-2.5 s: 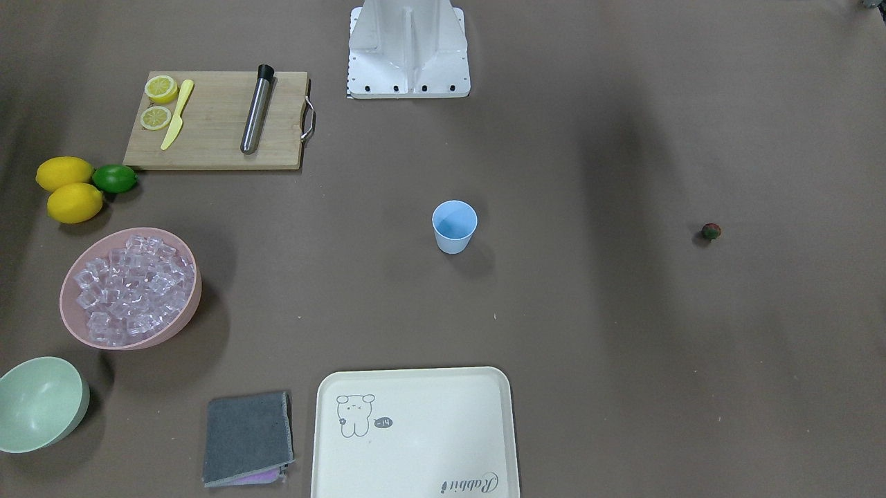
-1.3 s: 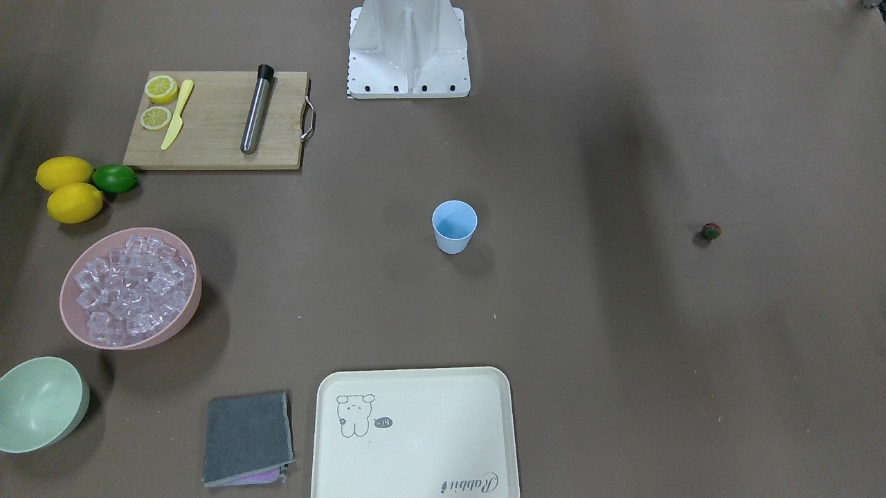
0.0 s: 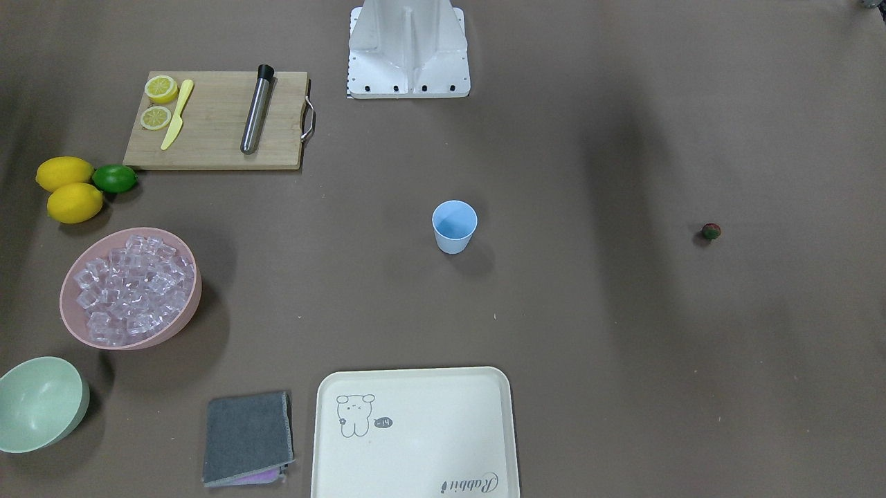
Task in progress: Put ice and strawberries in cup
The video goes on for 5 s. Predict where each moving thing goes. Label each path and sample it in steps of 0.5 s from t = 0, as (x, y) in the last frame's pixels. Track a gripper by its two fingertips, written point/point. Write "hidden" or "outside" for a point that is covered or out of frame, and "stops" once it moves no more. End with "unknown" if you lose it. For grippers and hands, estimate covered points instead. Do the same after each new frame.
black robot gripper: outside outside outside outside outside outside outside (119, 256)/(126, 248) (136, 268)/(143, 260) (152, 281)/(159, 272) (161, 291)/(169, 282)

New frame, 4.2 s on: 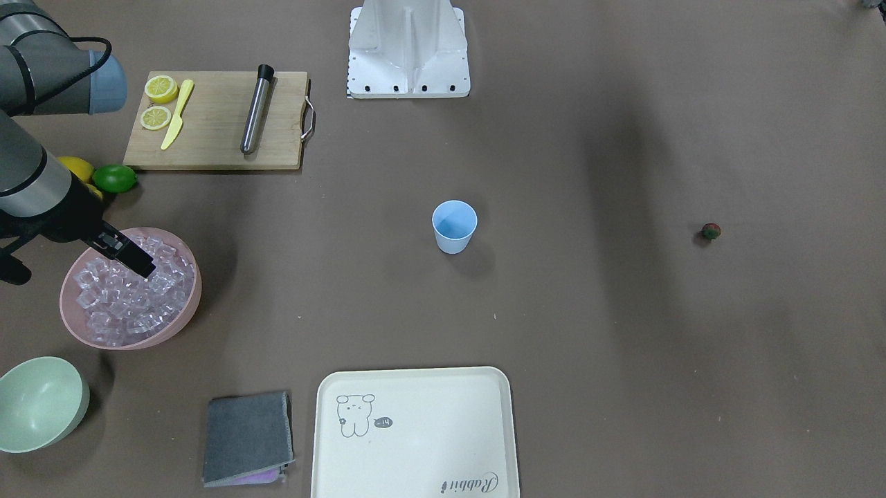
clear ice cube: (174, 297) (174, 297) (174, 297) (174, 297) (173, 297) (170, 294) (167, 292) (180, 283) (197, 271) (276, 251) (366, 229)
black robot gripper: (147, 275)/(154, 267) (156, 285)/(164, 276) (165, 295)/(173, 286) (171, 300)/(179, 290) (172, 298)/(179, 289) (167, 297)/(176, 288) (163, 295)/(172, 287) (175, 284)/(188, 280) (190, 270)/(208, 272) (269, 250)/(287, 252) (358, 229)/(376, 229)

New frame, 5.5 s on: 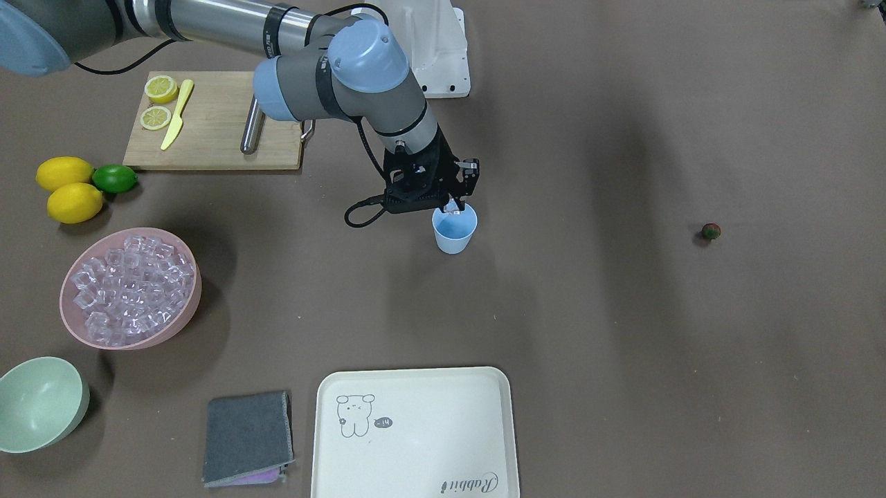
clear ice cube: (451, 208) (452, 217) (452, 226) stops
black robot gripper: (443, 209)/(461, 208) (430, 212)/(453, 214) (418, 214)/(446, 221) (357, 225)/(389, 233) (243, 244)/(279, 252) (185, 256)/(220, 260) (142, 266)/(175, 265) (128, 270)/(159, 266) (138, 270)/(168, 264) (148, 271)/(176, 264) (157, 272)/(184, 264)

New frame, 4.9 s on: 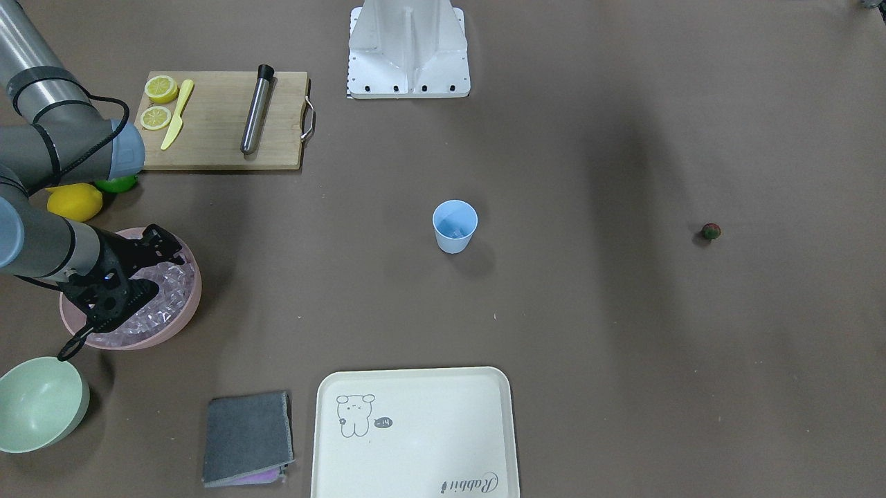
clear ice cube: (174, 274) (174, 274) (174, 274) (174, 274) (170, 279) (165, 285) (198, 279) (291, 252) (384, 225) (451, 209) (453, 219)
black robot gripper: (156, 273)/(183, 264) (160, 271)/(189, 262) (163, 273)/(188, 265) (166, 275)/(186, 268) (161, 283)/(182, 274) (156, 292)/(177, 281) (188, 286)/(210, 274) (282, 257)/(303, 247) (375, 227)/(397, 219) (442, 206)/(464, 200) (443, 207)/(470, 201)

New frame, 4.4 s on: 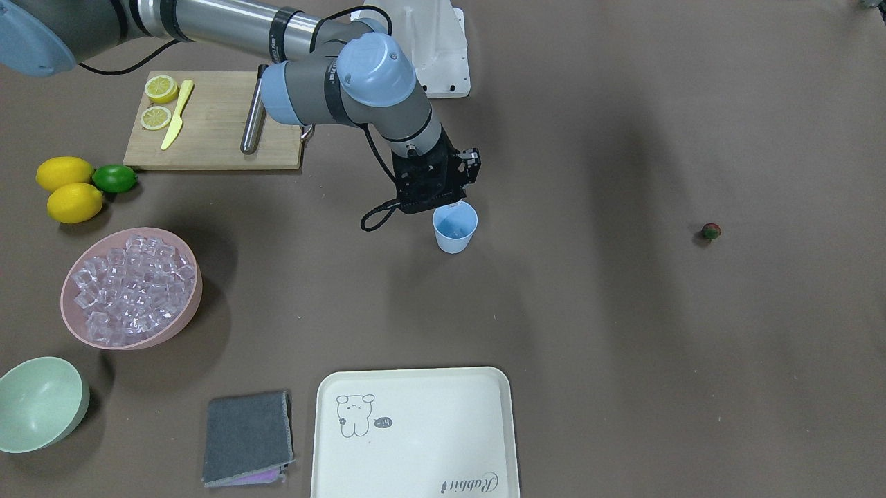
clear ice cube: (450, 206) (452, 216) (454, 226) stops
black robot gripper: (442, 206)/(462, 199) (443, 207)/(468, 201) (444, 207)/(474, 202) (412, 205)/(446, 202) (323, 209)/(359, 210) (196, 234)/(236, 238) (136, 267)/(174, 274) (110, 304)/(142, 315) (128, 305)/(157, 315) (142, 306)/(169, 316) (145, 307)/(171, 316)

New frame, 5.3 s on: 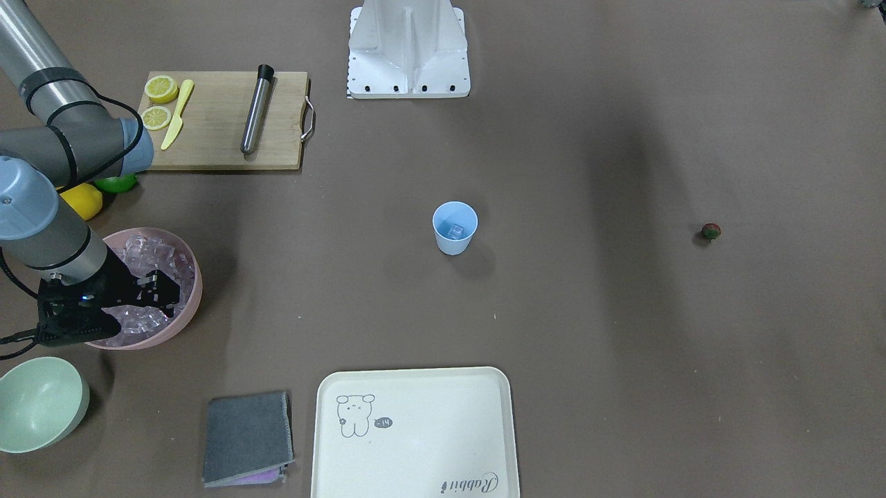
clear ice cube: (158, 315) (149, 316) (140, 316) (144, 309) (204, 269) (281, 230) (405, 201) (422, 207) (440, 213) (448, 221) (448, 228)
black robot gripper: (147, 307)/(172, 317) (137, 311)/(162, 317) (128, 314)/(152, 317) (132, 309)/(155, 309) (192, 269)/(215, 267) (269, 231)/(292, 228) (394, 202)/(416, 198) (412, 207)/(433, 204) (431, 212)/(450, 209) (441, 212)/(466, 210) (443, 209)/(479, 208)

